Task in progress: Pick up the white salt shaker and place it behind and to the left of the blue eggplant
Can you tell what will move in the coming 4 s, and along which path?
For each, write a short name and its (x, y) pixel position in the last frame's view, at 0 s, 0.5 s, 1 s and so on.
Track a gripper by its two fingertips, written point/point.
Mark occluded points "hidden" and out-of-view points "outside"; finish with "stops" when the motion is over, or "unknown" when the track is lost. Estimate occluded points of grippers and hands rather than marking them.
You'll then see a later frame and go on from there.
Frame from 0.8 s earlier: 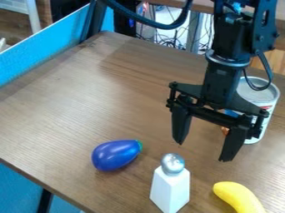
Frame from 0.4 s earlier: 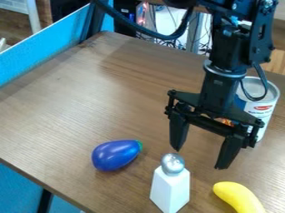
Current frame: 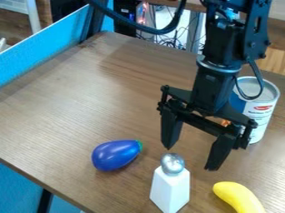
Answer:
white salt shaker: (171, 185) (169, 188) (160, 176) (141, 144) (109, 108) (82, 99) (64, 108) (59, 111) (58, 111)
black robot gripper: (168, 148)/(209, 169) (156, 168)/(195, 192) (141, 170)/(178, 191) (123, 144)/(157, 155) (92, 111)/(122, 117) (67, 103)/(94, 107) (50, 113)/(77, 115) (39, 95)/(72, 96) (33, 73)/(71, 73)

